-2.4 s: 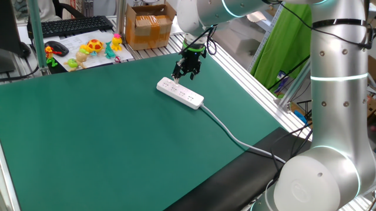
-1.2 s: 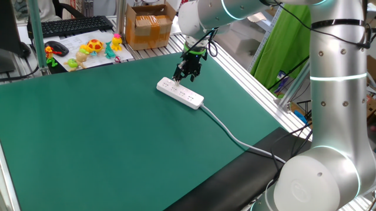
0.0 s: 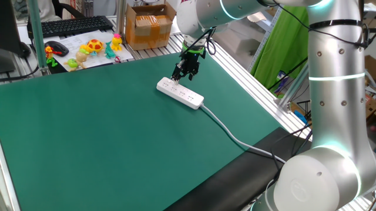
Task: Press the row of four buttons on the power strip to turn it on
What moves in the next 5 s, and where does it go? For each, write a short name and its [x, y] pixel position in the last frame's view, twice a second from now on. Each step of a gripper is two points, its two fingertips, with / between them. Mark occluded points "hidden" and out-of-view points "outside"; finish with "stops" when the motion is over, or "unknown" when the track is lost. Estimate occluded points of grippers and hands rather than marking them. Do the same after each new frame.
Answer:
gripper: [177, 84]/[190, 79] [178, 84]/[190, 79] [178, 84]/[190, 78] [178, 84]/[189, 78] [178, 85]/[189, 78] [178, 85]/[188, 79] [178, 85]/[187, 80] [179, 85]/[187, 80] [179, 82]/[187, 78] [175, 81]/[184, 77] [171, 80]/[180, 76]

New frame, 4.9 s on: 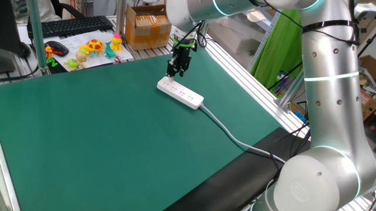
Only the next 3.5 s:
gripper: [172, 81]/[181, 76] [170, 80]/[179, 75] [170, 81]/[179, 76] [171, 80]/[180, 75] [177, 77]/[186, 73] [183, 78]/[193, 74] [191, 85]/[202, 82] [191, 85]/[202, 83]

